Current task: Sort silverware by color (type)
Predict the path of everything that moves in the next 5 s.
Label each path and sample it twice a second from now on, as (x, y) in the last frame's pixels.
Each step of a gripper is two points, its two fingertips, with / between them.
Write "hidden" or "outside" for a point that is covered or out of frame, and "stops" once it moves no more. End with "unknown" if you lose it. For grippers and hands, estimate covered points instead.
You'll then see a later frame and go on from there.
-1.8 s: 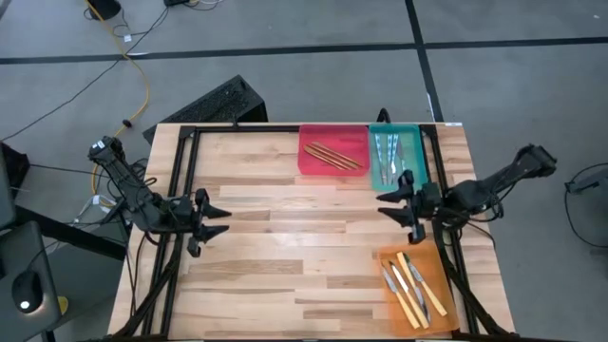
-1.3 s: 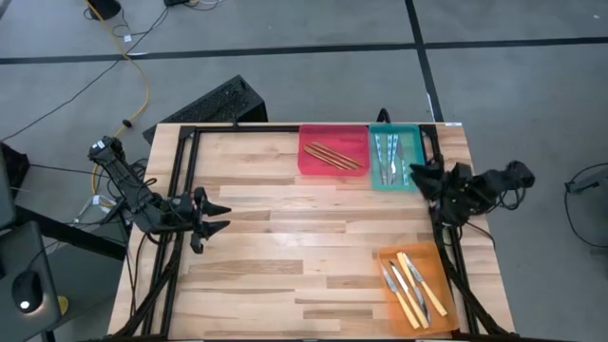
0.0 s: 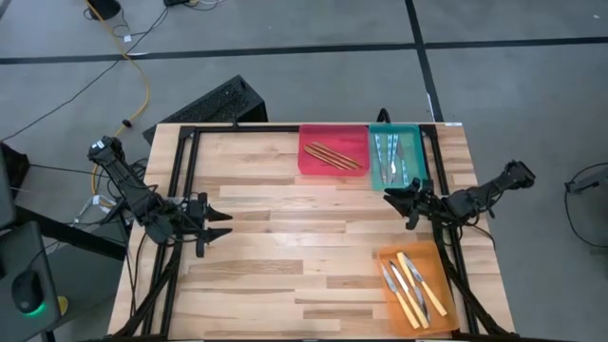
robot's left gripper: (233, 218)/(233, 229) (209, 233)/(201, 245) (204, 245)/(194, 256) (203, 247)/(193, 258) (212, 261)/(202, 271) (220, 247)/(212, 259) stops
robot's right gripper: (383, 197)/(385, 190) (383, 206)/(383, 198) (388, 222)/(385, 211) stops

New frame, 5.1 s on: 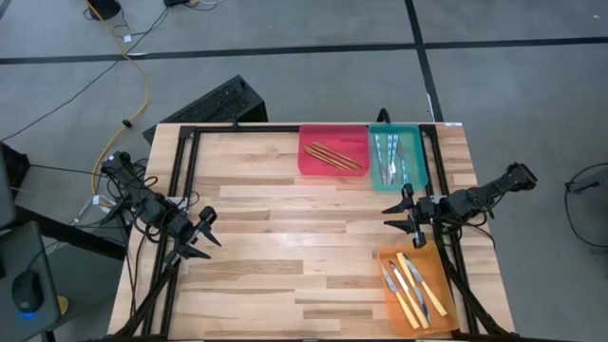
robot's left gripper: (221, 248)/(213, 259) (221, 248)/(213, 259) (221, 248)/(213, 259) (221, 248)/(213, 259) (227, 231)/(222, 243) stops

